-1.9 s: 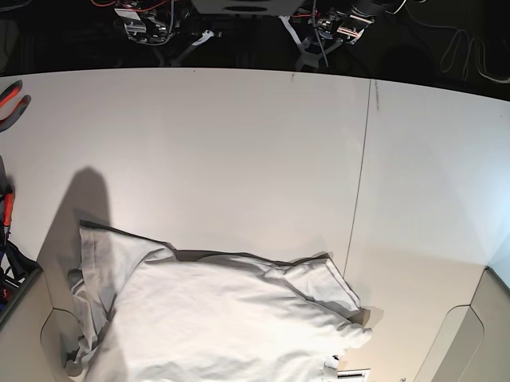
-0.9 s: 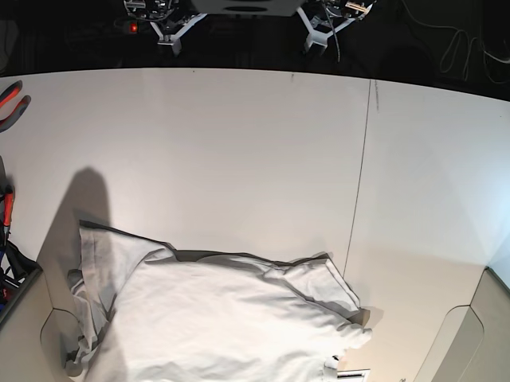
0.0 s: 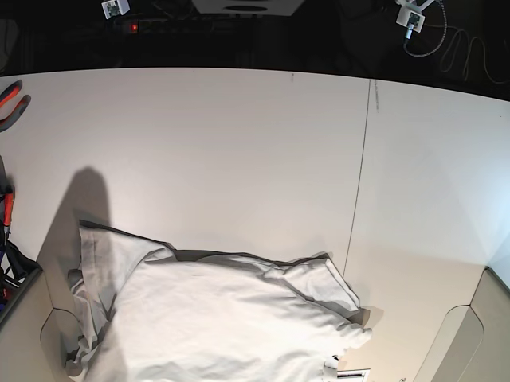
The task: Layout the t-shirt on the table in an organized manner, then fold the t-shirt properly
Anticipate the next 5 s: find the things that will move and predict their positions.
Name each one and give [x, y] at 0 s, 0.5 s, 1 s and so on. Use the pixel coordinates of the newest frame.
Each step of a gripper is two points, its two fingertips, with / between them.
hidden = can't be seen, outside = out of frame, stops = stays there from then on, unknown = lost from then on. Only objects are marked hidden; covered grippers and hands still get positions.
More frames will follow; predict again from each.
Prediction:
robot's left gripper: [375, 10]/[374, 10] [365, 48]/[364, 47] [363, 145]/[362, 144] [362, 225]/[360, 224] [412, 223]/[410, 223] [432, 221]/[423, 220] stops
robot's right gripper: outside [106, 37]/[106, 37] [83, 128]/[82, 128] [94, 206]/[94, 206] [254, 245]/[236, 262] [281, 270]/[277, 300] [265, 254]/[262, 284] [257, 270]/[257, 270] [259, 256]/[252, 276] [236, 262]/[231, 274] [239, 254]/[238, 255]

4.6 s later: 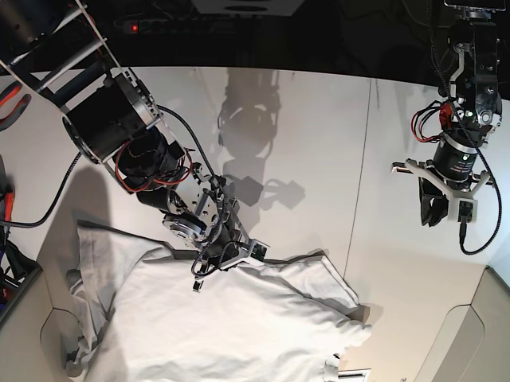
white t-shirt: [208, 314] [210, 310] [217, 294] [218, 275] [218, 275] [218, 275] [218, 275] [218, 275] [215, 277] [211, 277] [214, 267]
robot's left gripper: [432, 220]/[423, 219] [432, 220]/[424, 219] [460, 239]/[451, 239] [465, 239]/[456, 239] [465, 239]/[456, 239] [465, 238]/[456, 238] [463, 239]/[454, 238] [463, 245]/[454, 245] [463, 245]/[454, 245] [464, 241]/[455, 241] [450, 241]/[441, 241]
robot's right gripper: [232, 264]/[232, 265] [243, 242]/[243, 243] [269, 207]/[268, 208] [258, 195]/[258, 197] [276, 201]/[266, 224] [330, 190]/[322, 214] [297, 214]/[291, 236] [312, 217]/[304, 239] [306, 260]/[305, 261] [258, 254]/[258, 255] [257, 209]/[256, 210]

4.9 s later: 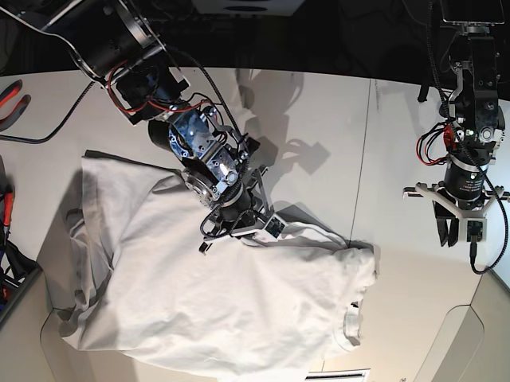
white t-shirt: [208, 274] [237, 239] [255, 217] [254, 213] [266, 213] [281, 213] [297, 213] [293, 219] [284, 226] [276, 234] [276, 234]
robot's left gripper: [450, 240]/[441, 240] [496, 252]/[487, 252] outside [493, 185]/[481, 191] [446, 202]/[434, 208] [425, 207]/[415, 213] [486, 239]/[486, 240] outside outside [226, 344]/[207, 331] [360, 363]/[341, 357]
robot's right gripper: [251, 219]/[251, 220] [319, 171]/[319, 172] [345, 170]/[345, 171] [333, 142]/[333, 143] [300, 131]/[300, 132] [291, 133]/[291, 134] [342, 145]/[342, 146] [440, 259]/[427, 284] [179, 335]/[148, 337] [171, 315]/[142, 318] [234, 284]/[210, 293]

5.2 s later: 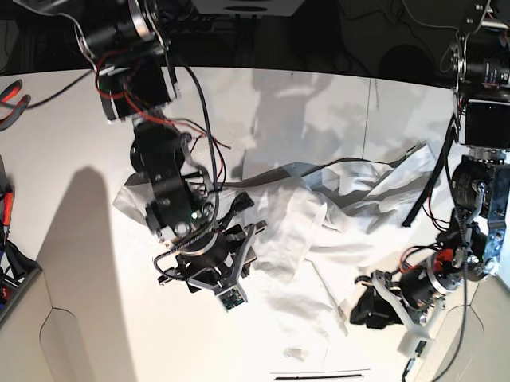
white t-shirt: [276, 234] [276, 234] [276, 234] [276, 234] [276, 234] [276, 232] [276, 231] [275, 225] [273, 216] [271, 208] [271, 208]
robot's left gripper: [373, 321]/[354, 316] [365, 289]/[347, 283] [377, 295]/[358, 289] [376, 296]/[357, 291] [376, 295]/[357, 289] [365, 293]/[346, 288] stops
robot's right gripper: [243, 276]/[222, 286] [232, 252]/[232, 252] [235, 250]/[235, 250] [216, 143]/[216, 143] [245, 199]/[214, 219] [260, 225]/[236, 242] [240, 189]/[239, 190] [215, 146]/[214, 147] [213, 131]/[189, 157] [218, 169]/[208, 179] [230, 180]/[206, 204]

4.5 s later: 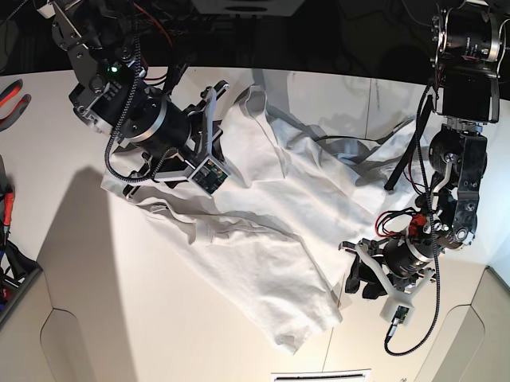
white t-shirt: [271, 208] [271, 208] [271, 208] [271, 208] [271, 206] [270, 199] [270, 195] [269, 191] [264, 180] [261, 172] [260, 170]
robot's left gripper: [367, 291]/[348, 285] [367, 291]/[347, 285] [367, 291]/[348, 285] [368, 292]/[349, 286] [368, 293]/[349, 287] [369, 293]/[349, 287] [369, 285]/[350, 279] [341, 229]/[324, 223] [353, 221]/[336, 218] [356, 229]/[339, 226] [354, 229]/[337, 226]
robot's right gripper: [218, 169]/[208, 179] [230, 180]/[206, 204] [208, 182]/[189, 198] [206, 172]/[205, 172] [189, 201]/[163, 216] [188, 173]/[187, 174] [207, 175]/[205, 176] [205, 149]/[203, 150] [183, 83]/[181, 85] [179, 49]/[168, 64] [226, 152]/[203, 178]

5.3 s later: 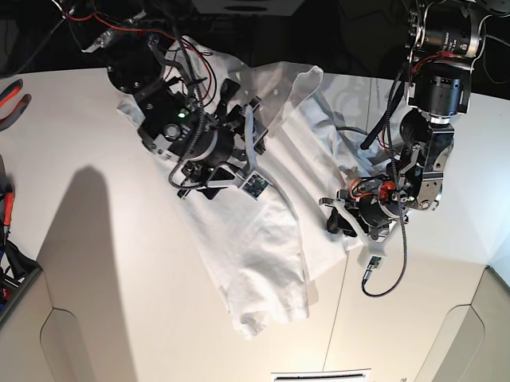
white t-shirt: [260, 170] [256, 186] [253, 200] [252, 202] [249, 201] [233, 205] [228, 206] [227, 206] [228, 203] [234, 190] [236, 179]
robot's left gripper: [349, 229]/[332, 226] [348, 229]/[331, 226] [348, 228]/[331, 224] [348, 228]/[331, 224] [348, 228]/[331, 224] [348, 228]/[331, 224] [348, 228]/[331, 224] [348, 228]/[331, 224] [350, 208]/[333, 203] [352, 162]/[337, 153] [309, 195]/[297, 187]
robot's right gripper: [255, 157]/[233, 181] [250, 192]/[247, 195] [238, 215]/[224, 228] [228, 233]/[222, 239] [189, 253]/[189, 253] [85, 294]/[64, 296] [72, 291]/[57, 291] [196, 271]/[179, 287] [232, 296]/[216, 315] [236, 279]/[220, 297] [238, 281]/[221, 299]

